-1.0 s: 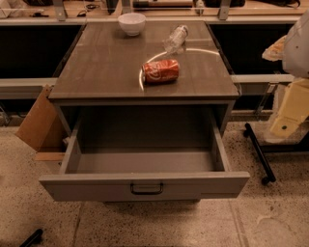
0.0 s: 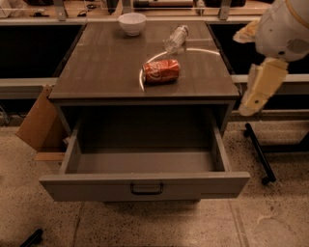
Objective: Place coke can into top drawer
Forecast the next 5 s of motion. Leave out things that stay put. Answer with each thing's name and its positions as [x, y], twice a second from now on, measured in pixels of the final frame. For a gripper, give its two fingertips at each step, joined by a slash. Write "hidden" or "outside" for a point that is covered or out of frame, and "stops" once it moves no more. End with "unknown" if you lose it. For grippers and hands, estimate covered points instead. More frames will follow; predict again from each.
robot gripper with yellow fingers: [245, 112]/[235, 38] [228, 101]/[216, 32] [221, 98]/[209, 31] [204, 92]/[189, 29] [191, 89]/[175, 33] [182, 89]/[166, 39] [177, 90]/[163, 44] [173, 90]/[160, 51] [168, 90]/[157, 58] [165, 84]/[158, 67] [165, 79]/[158, 61]

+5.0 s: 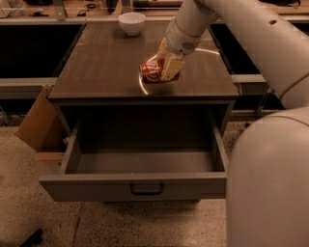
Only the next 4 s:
red coke can: [159, 71] [163, 74] [167, 86] [170, 99] [171, 117] [168, 130] [166, 139] [167, 141] [165, 147]
robot gripper with yellow fingers: [165, 79]/[158, 61] [169, 83]/[162, 63] [172, 96]/[166, 75] [174, 109]/[168, 89] [174, 126]/[169, 108] [170, 139]/[167, 122] [167, 148]/[166, 132] [167, 149]/[167, 134] [165, 155]/[165, 140]

